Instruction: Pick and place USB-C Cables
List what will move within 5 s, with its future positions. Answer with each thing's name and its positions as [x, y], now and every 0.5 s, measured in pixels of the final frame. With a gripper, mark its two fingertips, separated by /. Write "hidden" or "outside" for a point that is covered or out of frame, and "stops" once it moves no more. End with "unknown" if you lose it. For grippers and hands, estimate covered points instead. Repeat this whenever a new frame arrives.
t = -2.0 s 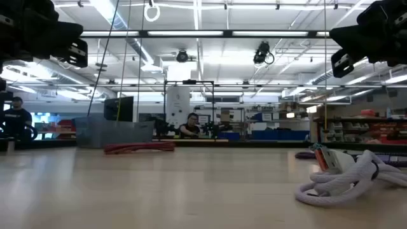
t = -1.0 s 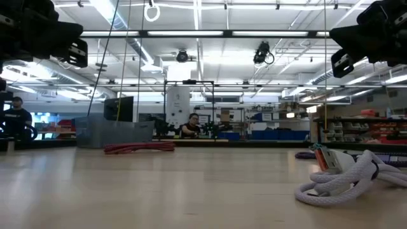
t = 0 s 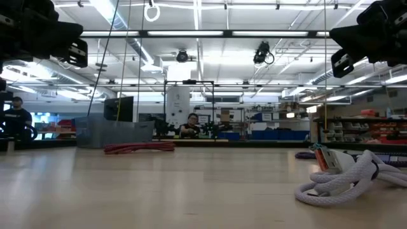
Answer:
red coiled cable: [139, 148] [139, 148] [139, 148] [139, 148] [139, 148] [139, 148] [139, 148] [145, 148] [159, 131] [154, 91] [133, 94]
robot's left gripper: [81, 29]/[80, 28] [81, 29]/[80, 29] [81, 28]/[80, 28] [82, 23]/[82, 23] [103, 49]/[98, 41] [120, 89]/[119, 77] [121, 135]/[126, 135] [124, 152]/[133, 154] [137, 145]/[138, 145] [146, 84]/[147, 84] [119, 97]/[120, 96]

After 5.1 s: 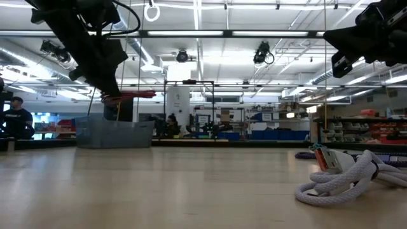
red coiled cable: [128, 97] [129, 98] [120, 108] [111, 117] hidden hidden hidden hidden hidden hidden hidden
robot's left gripper: [119, 97]/[119, 97] [118, 98]/[119, 98] [110, 98]/[111, 98] [100, 115]/[102, 116] [97, 115]/[105, 118] [123, 68]/[131, 63] [39, 38]/[49, 23] outside outside outside outside
robot's right gripper: [323, 37]/[323, 38] [323, 39]/[323, 40] [322, 40]/[322, 41] [323, 46]/[322, 47] [323, 47]/[322, 47] [323, 58]/[322, 58] [314, 59]/[313, 60] [316, 38]/[315, 39] [315, 44]/[308, 50] [319, 42]/[309, 51] [322, 41]/[311, 51]

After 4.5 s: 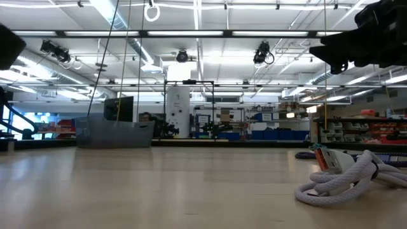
black coiled cable: hidden hidden [99, 73] [109, 82] [117, 100] [119, 114] hidden hidden hidden hidden hidden
robot's left gripper: outside outside [83, 76]/[84, 76] [114, 86]/[115, 86] [107, 100]/[108, 100] [112, 120]/[113, 121] [109, 120]/[116, 123] [169, 92]/[174, 90] [205, 29]/[210, 13] [202, 14]/outside [202, 24]/[207, 15]
robot's right gripper: [319, 42]/[309, 51] [322, 41]/[311, 51] [321, 48]/[310, 58] [315, 47]/[307, 57] [316, 52]/[308, 63] [317, 56]/[309, 68] [319, 57]/[310, 69] [318, 52]/[309, 65] [321, 49]/[311, 62] [315, 36]/[302, 49] [328, 93]/[325, 104]

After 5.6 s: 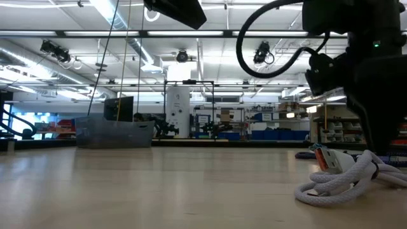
dark purple braided cable: [356, 158] [347, 157] [327, 148] [268, 60] [252, 65] [232, 57] [227, 47] [206, 53] [158, 73] [145, 82] [133, 95]
robot's left gripper: [199, 27]/[204, 22] [197, 28]/[203, 23] [192, 33]/[197, 29] [184, 37]/[187, 39] [193, 30]/[189, 39] [200, 37]/[194, 53] [197, 45]/[197, 49] [182, 59]/[182, 59] [130, 70]/[131, 71] [113, 81]/[114, 82] [117, 89]/[117, 89]
robot's right gripper: [381, 151]/[376, 151] [379, 163]/[373, 161] [349, 147]/[348, 147] [294, 68]/[294, 68] [276, 73]/[276, 72] [251, 65]/[251, 65] [249, 60]/[249, 61] [256, 62]/[251, 66] [284, 88]/[274, 90] [323, 134]/[305, 129] [331, 144]/[312, 137]

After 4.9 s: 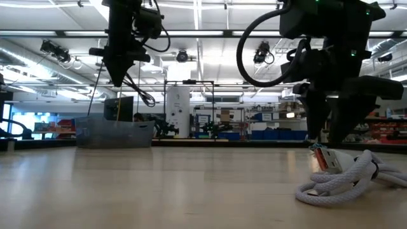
dark purple braided cable: [135, 89] [125, 116] hidden hidden hidden hidden hidden hidden hidden hidden hidden
white braided cable: [355, 177] [355, 177] [355, 177] [355, 177] [355, 177] [355, 177] [355, 177] [347, 174] [307, 159] [241, 106] [211, 72]
robot's left gripper: [118, 87]/[118, 87] [103, 108]/[104, 108] [98, 119]/[106, 121] [134, 94]/[144, 93] [203, 21]/[209, 10] outside [210, 8]/outside [210, 4]/outside outside [184, 12]/[186, 4] [189, 44]/[191, 48]
robot's right gripper: [332, 145]/[313, 137] [327, 144]/[310, 136] [324, 143]/[307, 136] [319, 139]/[301, 131] [306, 113]/[290, 103] [396, 47]/[330, 75] outside/[338, 100] [406, 177]/[336, 168] [338, 163]/[335, 162] [257, 118]/[255, 117] [229, 78]/[229, 78]

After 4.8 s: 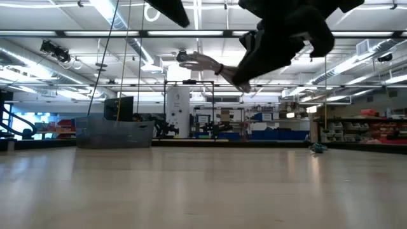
white braided cable: [214, 69] [207, 76] [196, 64] [195, 62] [173, 70] [151, 85] [136, 104] hidden hidden hidden hidden
robot's left gripper: [185, 25]/[188, 26] [189, 50]/[190, 57] [188, 54]/[193, 61] [185, 61]/[186, 62] [172, 70]/[172, 70] [136, 77]/[136, 78] [129, 100]/[130, 101] [127, 105]/[129, 106] [127, 104]/[132, 107] [145, 106]/[150, 107] [187, 96]/[192, 94]
robot's right gripper: [235, 82]/[235, 82] [222, 85]/[222, 85] [212, 73]/[212, 73] [213, 73]/[213, 73] [224, 88]/[220, 87] [238, 108]/[238, 104] [242, 111]/[242, 107] [245, 113]/[244, 109] [245, 113]/[244, 110] [247, 114]/[245, 112] [263, 124]/[266, 119]

